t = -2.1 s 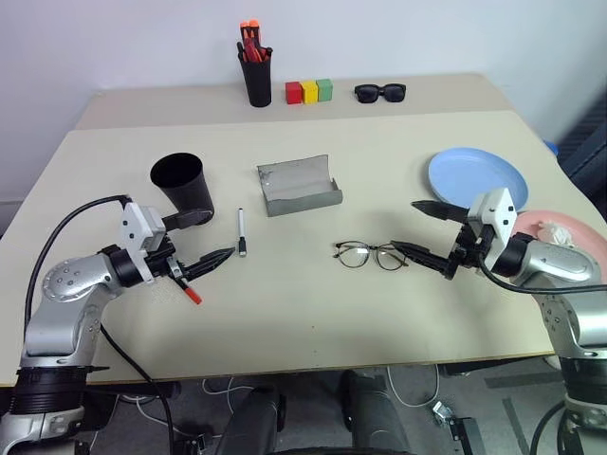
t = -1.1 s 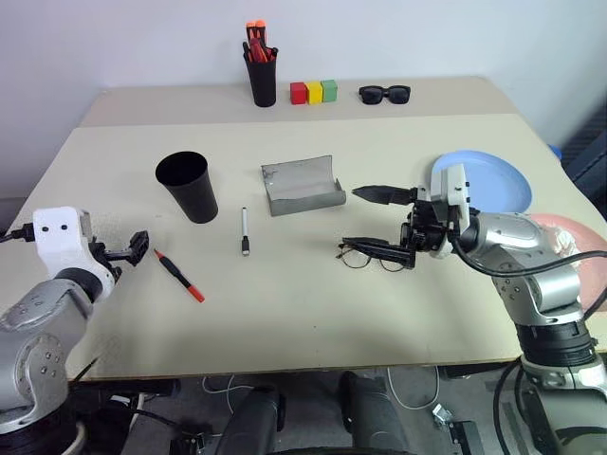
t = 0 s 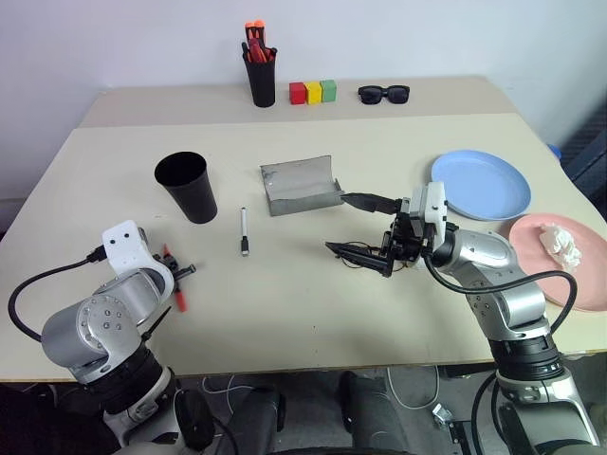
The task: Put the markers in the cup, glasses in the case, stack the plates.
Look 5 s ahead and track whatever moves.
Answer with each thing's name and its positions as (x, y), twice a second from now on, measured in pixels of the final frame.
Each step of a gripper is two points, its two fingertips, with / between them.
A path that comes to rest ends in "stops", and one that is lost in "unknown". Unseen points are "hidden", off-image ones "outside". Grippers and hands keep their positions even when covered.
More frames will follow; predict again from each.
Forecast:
red and black marker: (174, 279) (89, 200) (130, 147) (170, 123) (176, 172) (175, 191) stops
white marker with black cap: (243, 232) (243, 232) (243, 232) (243, 232) (243, 232) (243, 232) hidden (249, 209) (207, 178) (137, 126) (152, 119)
left gripper: (161, 265)/(172, 263) (75, 180)/(82, 176) (117, 125)/(126, 122) (159, 103)/(170, 102) (180, 142)/(221, 145) (206, 185)/(262, 188) (225, 230)/(251, 231) (239, 228)/(248, 228) (204, 194)/(212, 193) (142, 152)/(151, 151) (155, 145)/(164, 144)
right gripper: (340, 196)/(324, 244) (351, 205)/(339, 247) (360, 180)/(346, 223) (365, 164)/(348, 207) stops

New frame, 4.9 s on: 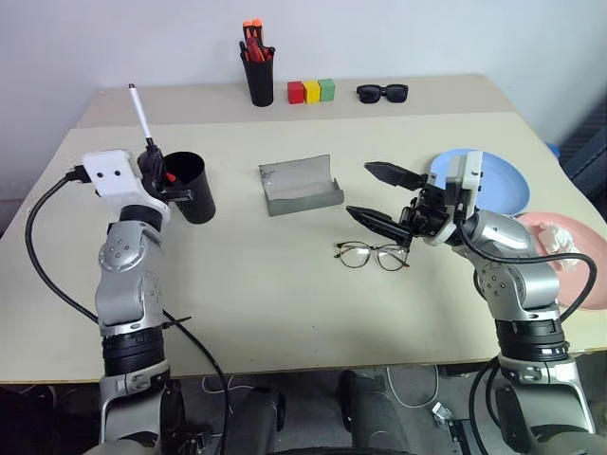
white marker with black cap: (144, 121) (157, 122) (165, 124) (172, 127) hidden (177, 193) (177, 193) (177, 193) (177, 193) (177, 193) hidden
grey glasses case: (301, 186) (301, 186) (301, 186) (301, 186) (301, 186) (301, 186) (301, 186) (301, 201) (282, 229) stops
left gripper: (147, 146)/(156, 145) (159, 147)/(169, 146) (166, 149)/(175, 148) (172, 151)/(181, 150) (158, 138)/(209, 138) (283, 136)/(316, 159) (305, 191)/(325, 217) (305, 217)/(309, 224) (283, 241)/(285, 255) (291, 225)/(290, 263) (273, 225)/(279, 263)
right gripper: (363, 165)/(345, 208) (364, 164)/(345, 206) (364, 164)/(345, 206) (364, 164)/(344, 206) (364, 164)/(344, 206) (367, 157)/(345, 197) (404, 183)/(379, 218) (402, 175)/(376, 212) (395, 176)/(371, 214) (395, 188)/(373, 226) (386, 205)/(372, 236)

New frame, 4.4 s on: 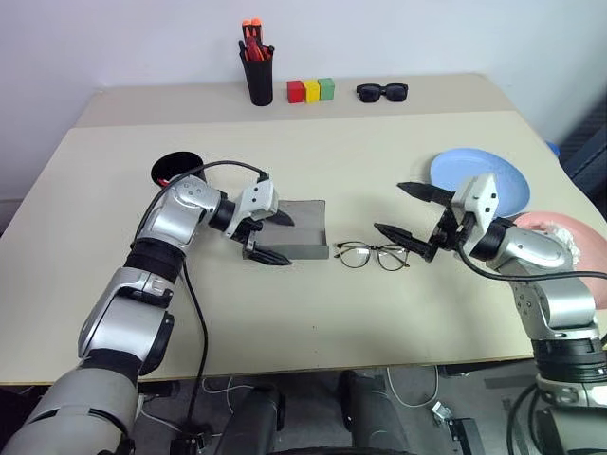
thin-framed clear eyeglasses: (372, 255) (372, 255) (372, 255) (372, 255) (376, 252) (342, 213) (281, 198) (277, 220) (280, 238) stops
left gripper: (294, 225)/(292, 264) (277, 225)/(281, 263) (259, 225)/(270, 263) (251, 222)/(266, 260) (253, 222)/(269, 260) (242, 226)/(259, 264) (230, 233)/(247, 273) (228, 235)/(247, 275) (232, 233)/(252, 272) (233, 218)/(255, 256) (264, 169)/(273, 179)
right gripper: (396, 185)/(374, 224) (388, 201)/(372, 234) (379, 218)/(371, 243) (376, 225)/(371, 249) (380, 240)/(379, 251) (346, 203)/(344, 209) (288, 189)/(285, 194) (282, 213)/(280, 217) (294, 189)/(273, 214) (326, 149)/(296, 178) (357, 168)/(331, 205)

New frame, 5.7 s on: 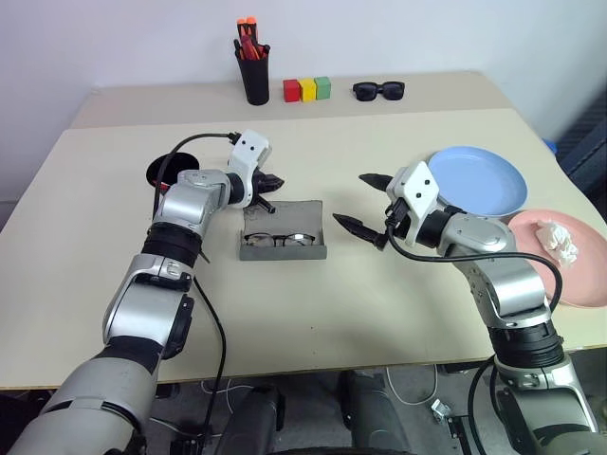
grey glasses case: (285, 229) (283, 241) (281, 251) stops
pink plate: (564, 259) (564, 259) (564, 259) (564, 259) (564, 259) (564, 259) (564, 259) (564, 259) (564, 259) (564, 259) (575, 234)
crumpled white tissue: (558, 244) (558, 244) (558, 244) (558, 244) hidden hidden hidden (558, 244) (593, 227) (562, 246) hidden
left gripper: (280, 178)/(285, 182) (281, 207)/(285, 211) (274, 209)/(282, 218) (281, 153)/(304, 182) (286, 167)/(301, 197) (297, 168)/(308, 201) (296, 173)/(309, 207) (296, 177)/(310, 213) (303, 172)/(317, 206) stops
right gripper: (358, 176)/(333, 214) (357, 172)/(330, 211) (372, 166)/(343, 202) (445, 161)/(406, 186) (500, 195)/(455, 218) (538, 215)/(492, 235) (547, 220)/(521, 236) (556, 226)/(550, 236) (590, 220)/(583, 229) (561, 237)/(517, 249) (545, 231)/(514, 241)

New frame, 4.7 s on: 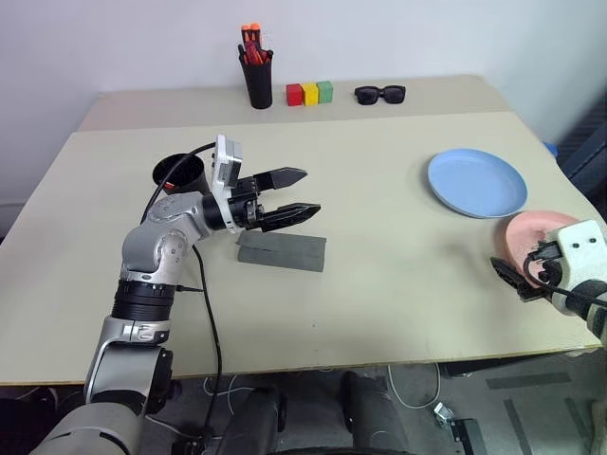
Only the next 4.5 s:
pink plate: (564, 259) (583, 217) (546, 176) (497, 175) (478, 181) stops
crumpled white tissue: (562, 246) hidden (586, 221) (586, 221) (582, 222) (577, 224) hidden (482, 193) (479, 192) (476, 191)
left gripper: (307, 173)/(321, 206) (306, 172)/(320, 205) (300, 169)/(316, 203) (293, 167)/(312, 201) (290, 168)/(310, 202) (292, 169)/(310, 204) (289, 169)/(308, 203) (287, 171)/(307, 205) (266, 186)/(286, 220) (247, 200)/(267, 233)
right gripper: (536, 246)/(490, 258) (551, 221)/(530, 230) (515, 191)/(510, 200) (489, 170)/(466, 182) (527, 173)/(491, 187) (572, 210)/(551, 219) (558, 177)/(549, 184) (524, 155)/(494, 165) (450, 177)/(420, 203) (398, 193)/(382, 232)

